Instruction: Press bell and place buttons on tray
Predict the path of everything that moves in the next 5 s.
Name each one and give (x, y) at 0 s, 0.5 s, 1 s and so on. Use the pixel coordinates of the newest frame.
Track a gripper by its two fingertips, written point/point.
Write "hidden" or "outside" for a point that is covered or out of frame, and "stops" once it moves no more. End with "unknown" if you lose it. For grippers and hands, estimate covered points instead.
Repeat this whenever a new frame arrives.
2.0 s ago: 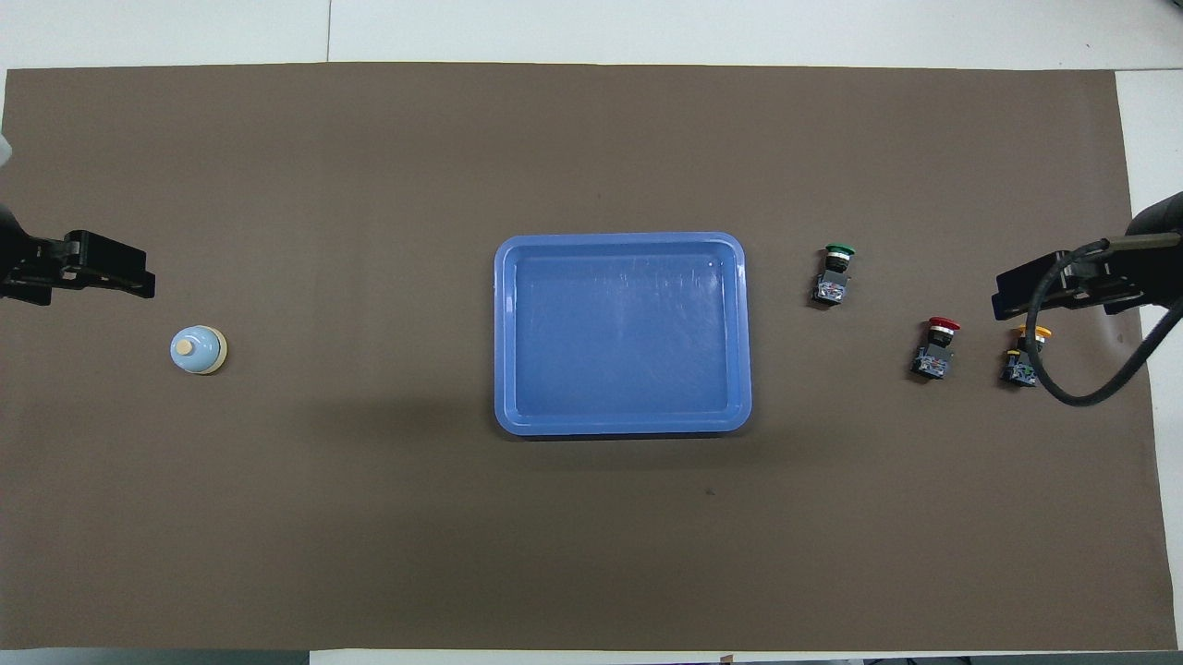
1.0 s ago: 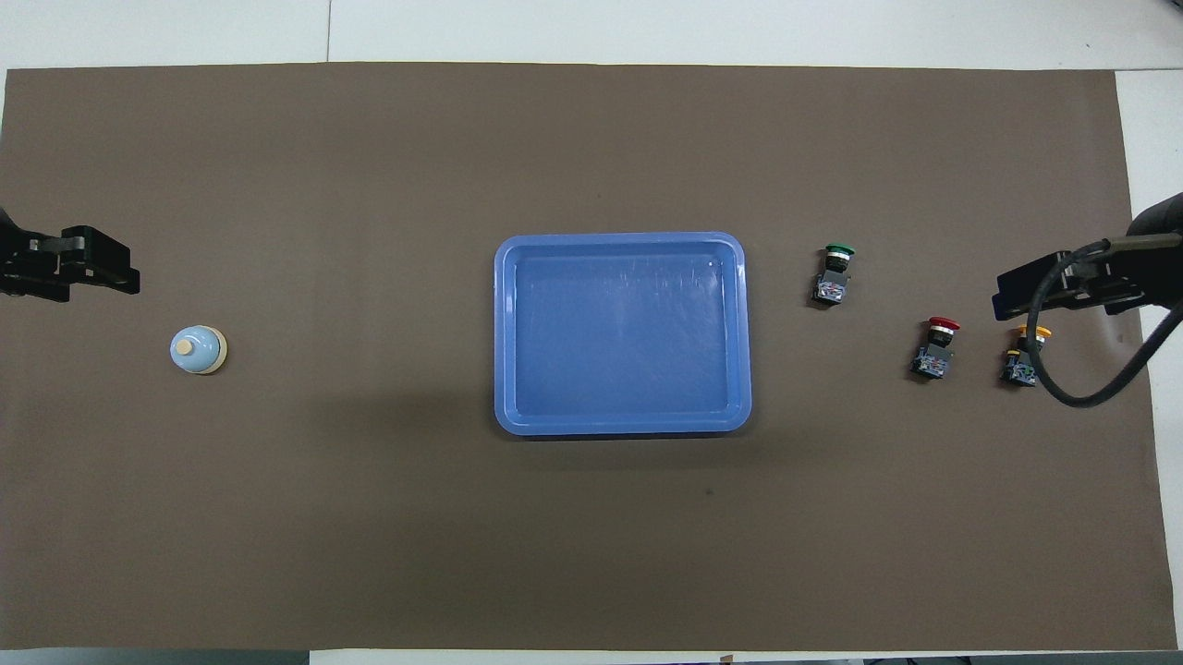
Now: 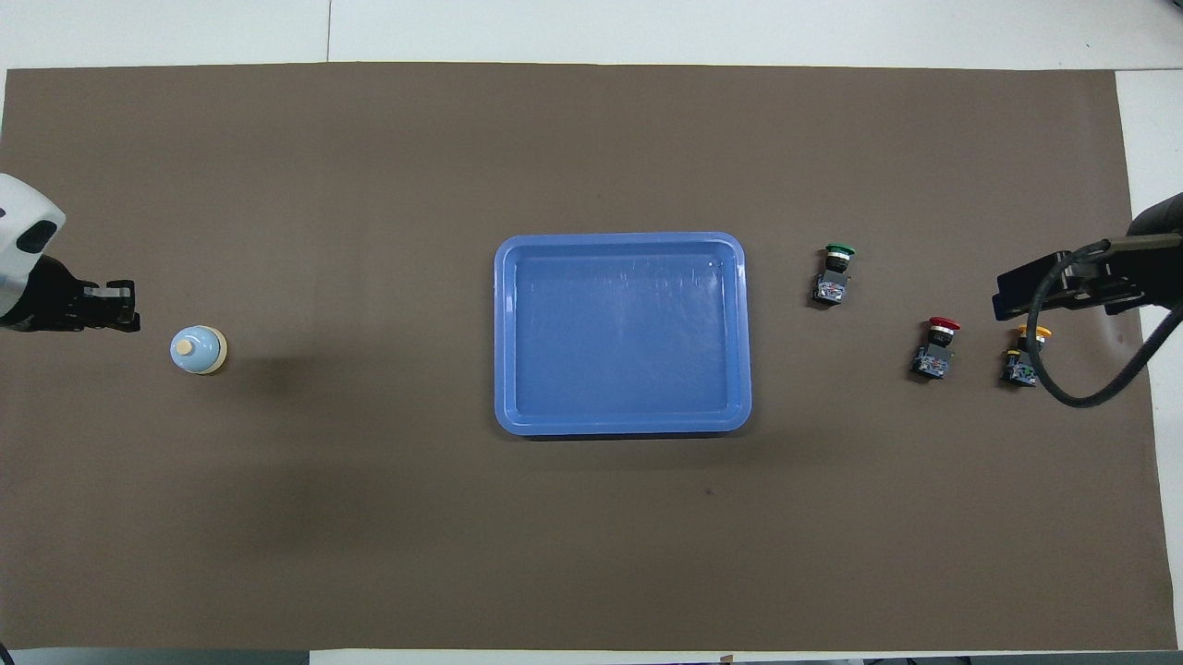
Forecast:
green push button: (834, 275) (834, 275) (834, 275) (834, 275) (834, 275) (834, 275) (834, 275) (834, 275) (834, 275) (825, 255) (712, 285)
robot's left gripper: (130, 320)/(129, 320) (158, 344)/(158, 344) (182, 354)/(181, 354) (159, 337)/(159, 337) (121, 305)/(75, 309) (146, 315)/(52, 319) (143, 317)/(48, 320) (134, 327)/(37, 330) stops
robot's right gripper: (1105, 302)/(1003, 307) (1105, 302)/(1003, 307) (1105, 302)/(1003, 307) (1105, 302)/(1003, 307) (1096, 299)/(995, 304) (942, 306)/(861, 294) (878, 301)/(812, 285) (860, 289)/(799, 277) (843, 284)/(813, 278) (841, 276)/(810, 271) (741, 294)/(708, 289)

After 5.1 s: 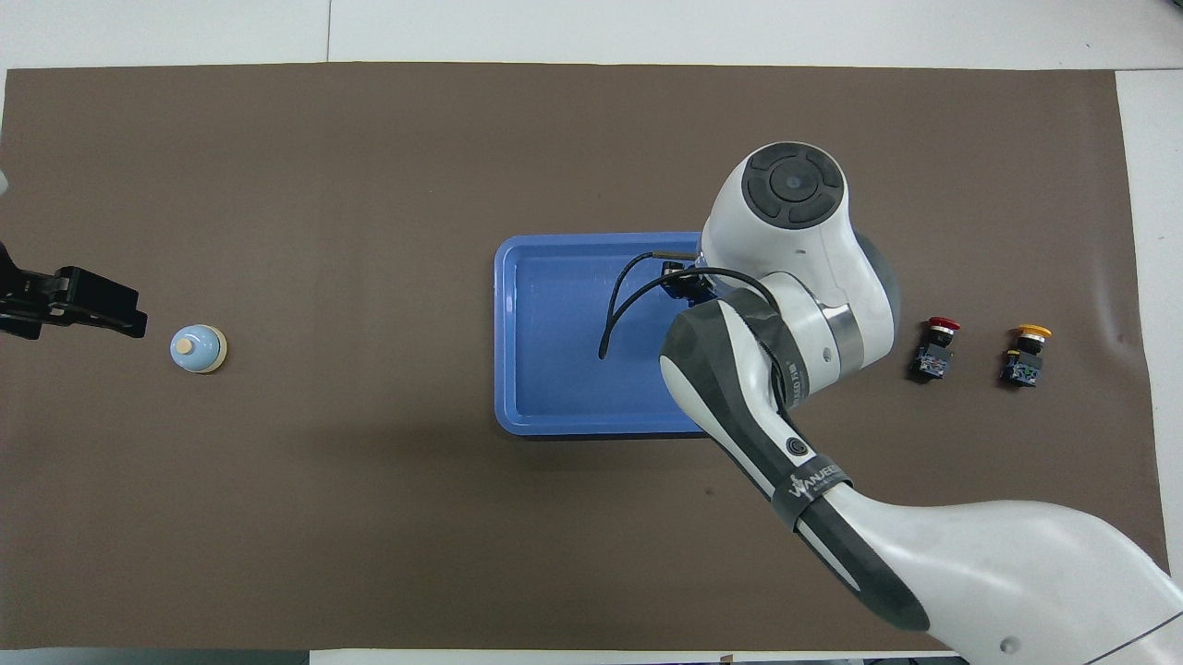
green push button: (699, 288) (699, 325) (697, 332) (697, 332) (697, 332) (697, 332) (697, 332) (697, 332) (697, 332) (697, 332) hidden
red push button: (935, 347) (935, 347) (935, 347) (935, 347) hidden (935, 347) (935, 347) (910, 331) (860, 298) (738, 297) (627, 318)
robot's right gripper: (732, 300)/(700, 296) (722, 330)/(693, 326) (719, 340)/(680, 333) (769, 322)/(701, 305) (929, 294)/(858, 272) (992, 332)/(926, 306) (964, 352)/(903, 328) (933, 358)/(907, 347) (906, 323)/(876, 315) (734, 315)/(702, 308) (646, 328)/(618, 322)

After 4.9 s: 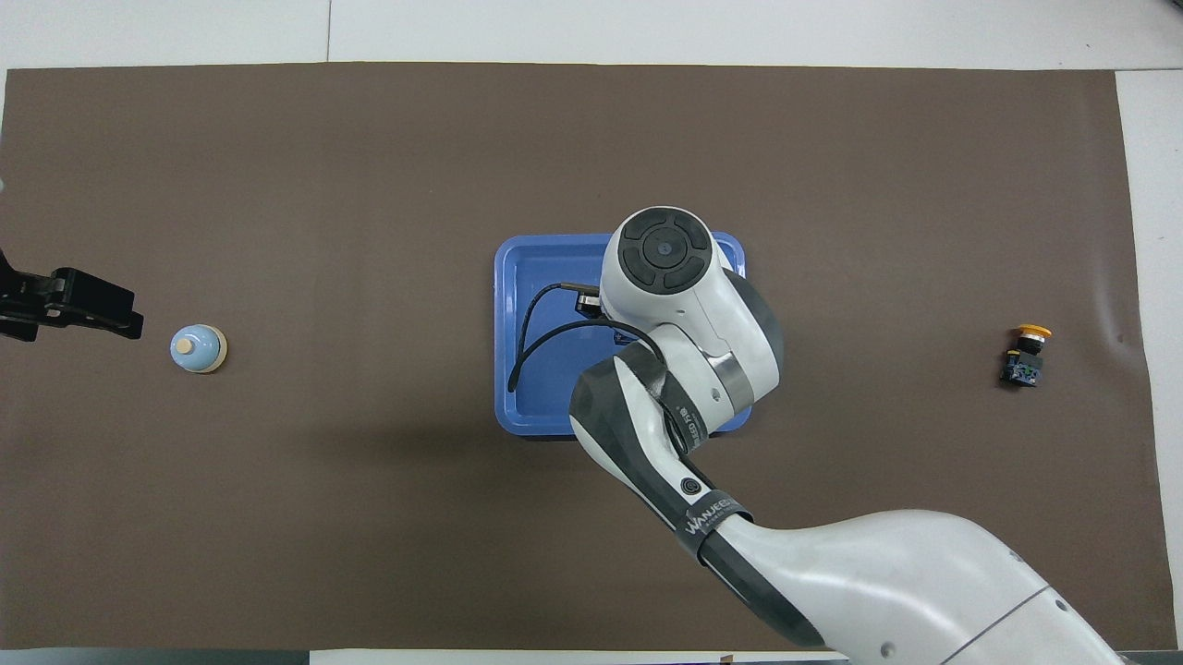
yellow push button: (1026, 357) (1026, 357) (1026, 357) (1026, 357) (1026, 357) (1025, 354) (1019, 346) (944, 310) (730, 292) hidden hidden
robot's right gripper: (648, 325)/(619, 319) (644, 337)/(615, 332) (693, 322)/(630, 297) (943, 294)/(867, 276) (1081, 323)/(1011, 311) (1056, 359)/(992, 348) (1025, 363)/(997, 359) (978, 310)/(947, 309) (735, 296)/(703, 294) (587, 321)/(558, 319) (581, 325)/(554, 323)

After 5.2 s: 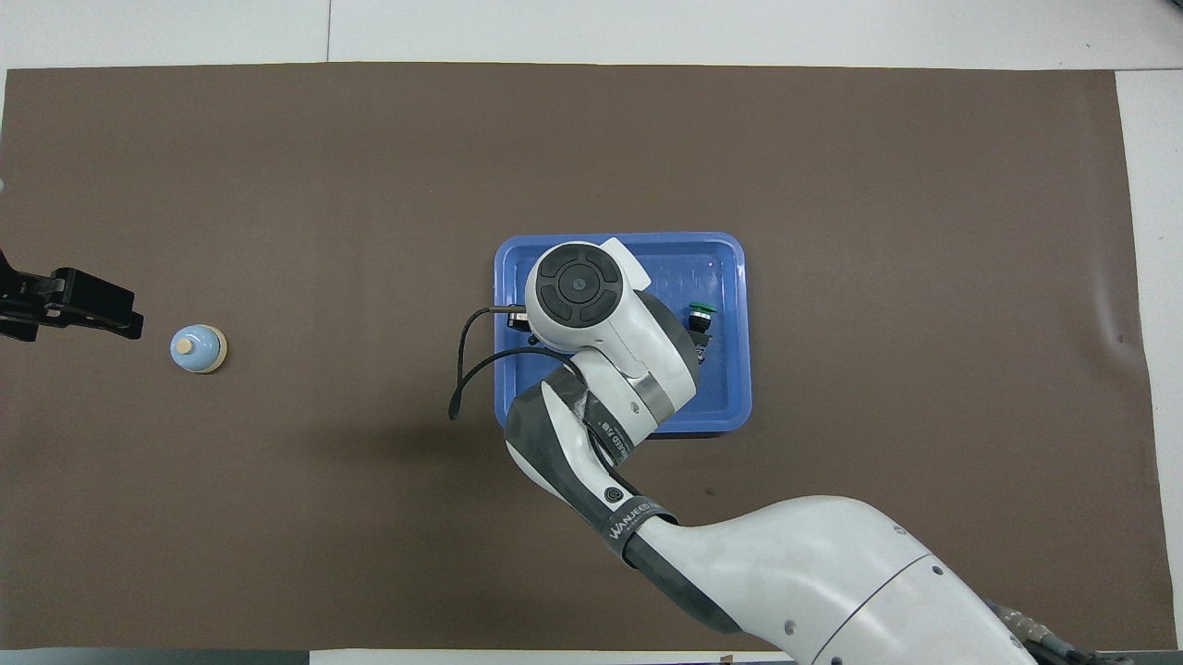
robot's left gripper: (131, 326)/(33, 330) (131, 326)/(33, 330) (131, 326)/(33, 330) (131, 326)/(33, 330) (131, 326)/(33, 330) (131, 326)/(33, 330) (131, 326)/(33, 330) (131, 326)/(33, 330) (131, 327)/(33, 330) (122, 311)/(38, 317) (108, 333)/(106, 334)
robot's right gripper: (581, 328)/(553, 325) (625, 309)/(559, 290) (866, 252)/(787, 243) (979, 282)/(887, 284) (1067, 316)/(967, 321) (1090, 318)/(986, 324) stops

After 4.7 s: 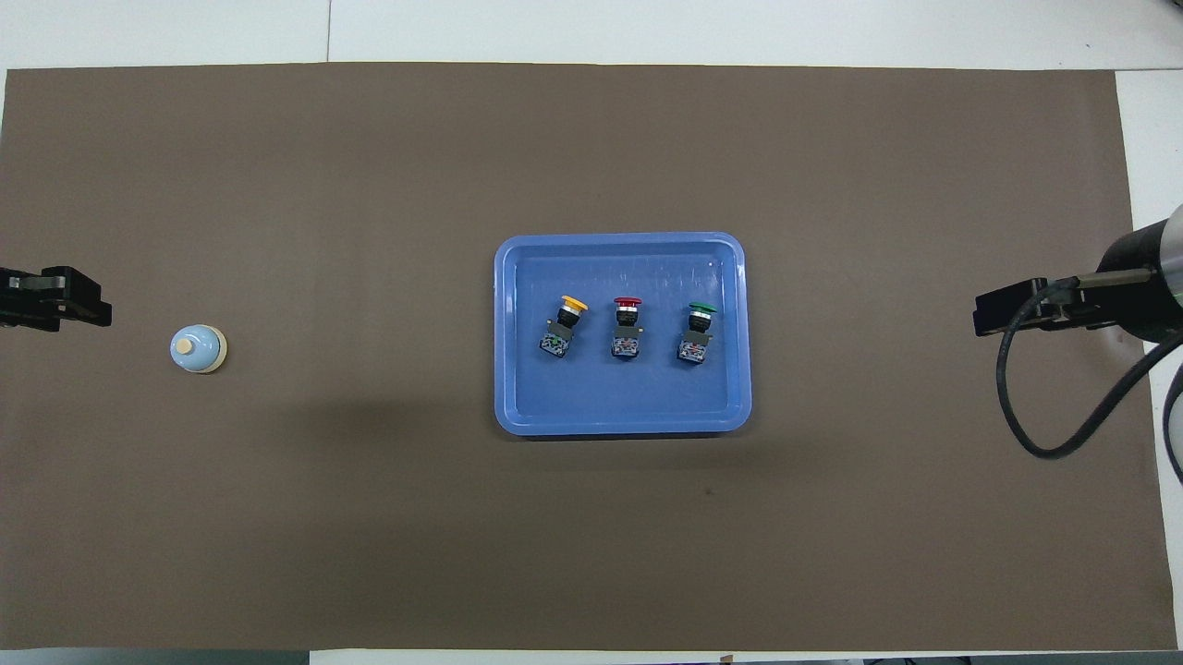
robot's left gripper: (104, 313)/(51, 320) (118, 338)/(117, 338) (156, 328)/(155, 329) (178, 344)/(177, 344) (164, 329)/(158, 329) (153, 321)/(91, 325) (161, 342)/(75, 346) (154, 342)/(66, 346) (149, 334)/(60, 338) (157, 325)/(68, 327) (154, 319)/(65, 320)

